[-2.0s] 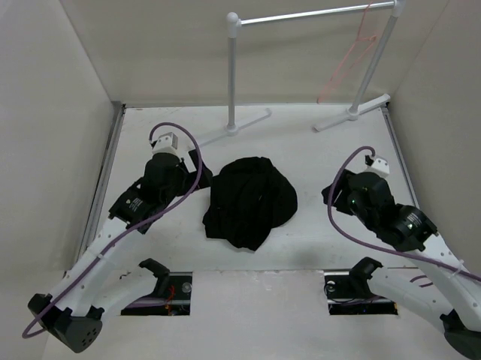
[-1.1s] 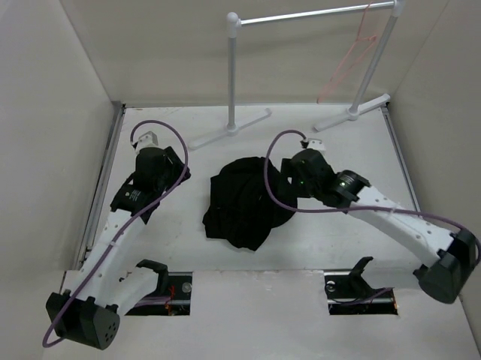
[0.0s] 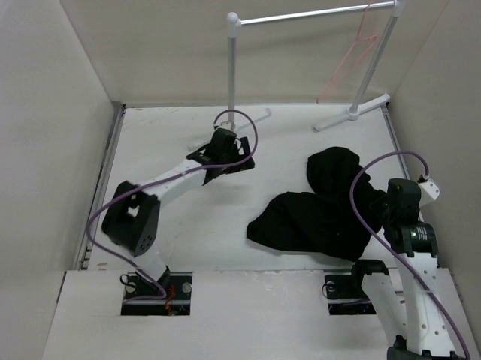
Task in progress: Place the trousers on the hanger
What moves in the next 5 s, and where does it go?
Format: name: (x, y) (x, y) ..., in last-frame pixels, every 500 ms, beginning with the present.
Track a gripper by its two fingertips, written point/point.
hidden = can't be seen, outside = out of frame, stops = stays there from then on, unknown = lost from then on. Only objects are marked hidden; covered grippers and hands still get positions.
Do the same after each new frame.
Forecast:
black trousers: (325, 210) (323, 211) (294, 198) (251, 205) (261, 226) (261, 227) (261, 227) (260, 214) (288, 175) (275, 192) (274, 185)
robot's left gripper: (234, 168)/(255, 164) (306, 170)/(325, 171) (309, 179)/(311, 179) (150, 113)/(161, 106) (139, 183)/(157, 171) (156, 212)/(175, 201) (165, 221)/(179, 213) (170, 206)/(172, 205) (82, 121)/(83, 119) (84, 144)/(85, 142) (99, 128)/(100, 127)
robot's right gripper: (378, 202)/(379, 202) (362, 201)/(362, 201) (360, 198)/(360, 198) (355, 172)/(355, 173) (349, 189)/(349, 189) (349, 191)/(349, 191) (346, 195)/(346, 195) (347, 192)/(347, 193) (401, 170)/(402, 171) (388, 163)/(388, 163) (382, 167)/(382, 168)

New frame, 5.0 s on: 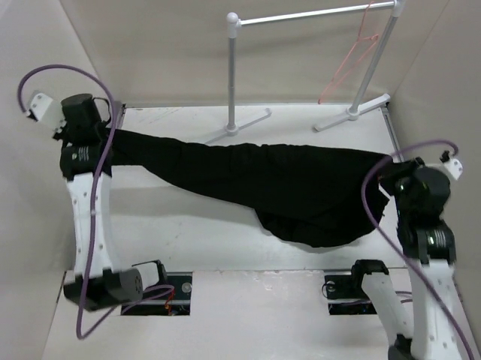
black trousers: (274, 184) (280, 202) (282, 160) (280, 160) (280, 160) (279, 163) (272, 171) (259, 178) (257, 178) (257, 181) (256, 189)
robot's left gripper: (85, 128)/(86, 126) (88, 158)/(90, 156) (117, 126)/(127, 114) (219, 171)/(228, 168) (242, 191)/(252, 186) (245, 186)/(246, 185) (188, 198)/(189, 197) (127, 205)/(139, 194) (163, 233)/(174, 222) (152, 233)/(152, 231) (118, 223)/(123, 213)
robot's right gripper: (386, 163)/(387, 163) (390, 152)/(391, 152) (373, 125)/(376, 130) (351, 143)/(351, 143) (336, 183)/(341, 187) (348, 192)/(359, 203) (359, 192)/(370, 207) (360, 182)/(369, 197) (364, 181)/(373, 197) (362, 193)/(362, 193) (388, 214)/(388, 215)

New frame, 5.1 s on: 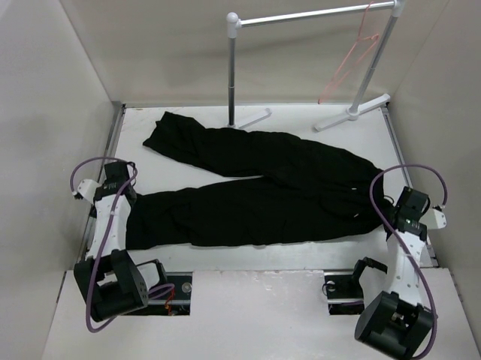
black trousers: (256, 191) (256, 191) (254, 191) (251, 193) (247, 195) (247, 195) (247, 195) (247, 195) (247, 195) (247, 196) (248, 199)
robot's left gripper: (117, 222)/(122, 210) (142, 171)/(150, 160) (150, 151)/(156, 142) (153, 152)/(153, 151) (120, 186)/(125, 177) (122, 153)/(129, 142) (120, 164)/(130, 153) (125, 170)/(134, 160) (127, 168)/(132, 161) (125, 175)/(126, 173) (124, 176)/(125, 175)
robot's right gripper: (387, 214)/(388, 220) (375, 187)/(377, 191) (328, 202)/(332, 205) (324, 203)/(333, 211) (338, 211)/(341, 215) (347, 170)/(347, 171) (364, 161)/(373, 173) (363, 159)/(373, 171) (364, 157)/(372, 167) (363, 157)/(367, 161) (376, 160)/(376, 160)

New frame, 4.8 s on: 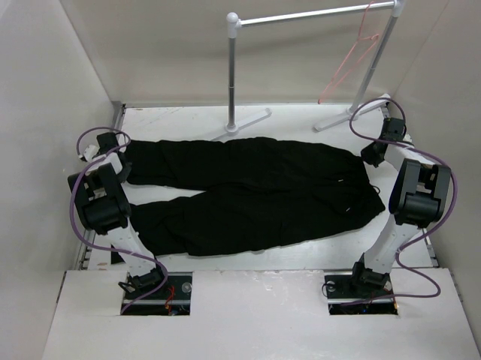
robot's left gripper: (124, 179)/(125, 177) (123, 180)/(124, 178) (116, 178)/(122, 165) (141, 138)/(152, 131) (143, 142)/(144, 141) (124, 146)/(125, 144) (128, 148)/(141, 137) (132, 213)/(140, 202) (141, 237)/(147, 226) (127, 207)/(135, 192) (127, 244)/(131, 228)
robot's right gripper: (364, 159)/(364, 159) (390, 159)/(390, 159) (388, 159)/(388, 159) (380, 157)/(380, 157) (378, 159)/(378, 159) (383, 162)/(383, 162) (376, 142)/(385, 159) (317, 159)/(318, 159) (291, 218)/(293, 220) (288, 211)/(295, 216) (287, 199)/(299, 206)

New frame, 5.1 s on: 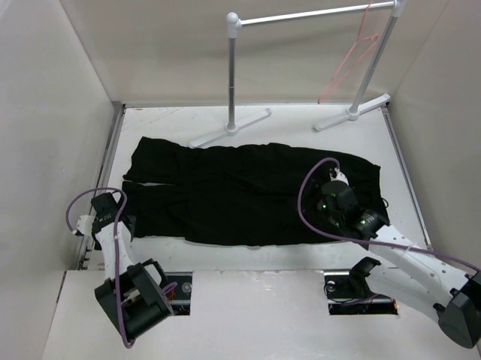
black trousers: (250, 194) (250, 194) (250, 194) (250, 194) (250, 190) (250, 190) (250, 178) (252, 168) (254, 160) stops
robot's left gripper: (127, 246)/(130, 230) (120, 232)/(120, 229) (115, 220)/(116, 219) (115, 220)/(116, 218) (106, 223)/(107, 221) (98, 224)/(99, 222) (94, 176)/(95, 174) (107, 136)/(108, 135) (104, 127)/(115, 115) (132, 189)/(139, 168) (139, 181)/(142, 165)
robot's right gripper: (288, 201)/(301, 208) (326, 200)/(336, 210) (365, 218)/(371, 232) (370, 229)/(370, 229) (380, 228)/(380, 228) (378, 224)/(378, 224) (383, 198)/(383, 198) (374, 157)/(374, 157) (372, 135)/(381, 152) (361, 168)/(362, 170) (348, 174)/(358, 189)

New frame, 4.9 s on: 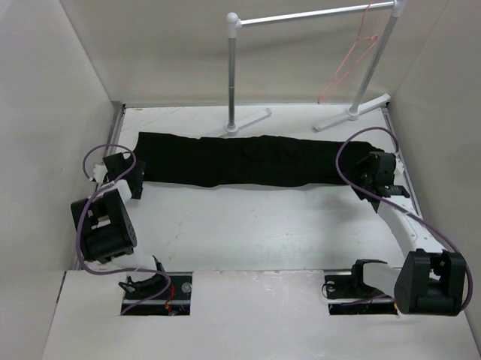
black trousers: (254, 160) (254, 160) (254, 161) (251, 179) (249, 196) (248, 202) stops
robot's left gripper: (140, 187)/(144, 168) (138, 177)/(139, 166) (137, 172)/(137, 169) (125, 183)/(125, 181) (116, 224)/(119, 209) (126, 182)/(134, 167) (140, 207)/(144, 194) (135, 193)/(138, 175) (175, 167)/(187, 150) (197, 188)/(212, 176) (192, 186)/(207, 174)
robot's right gripper: (345, 172)/(353, 185) (365, 177)/(372, 193) (364, 178)/(364, 178) (377, 187)/(377, 187) (377, 211)/(379, 226) (384, 182)/(386, 189) (360, 194)/(360, 194) (362, 181)/(368, 192) (387, 191)/(394, 213) (371, 201)/(378, 224) (376, 200)/(376, 202)

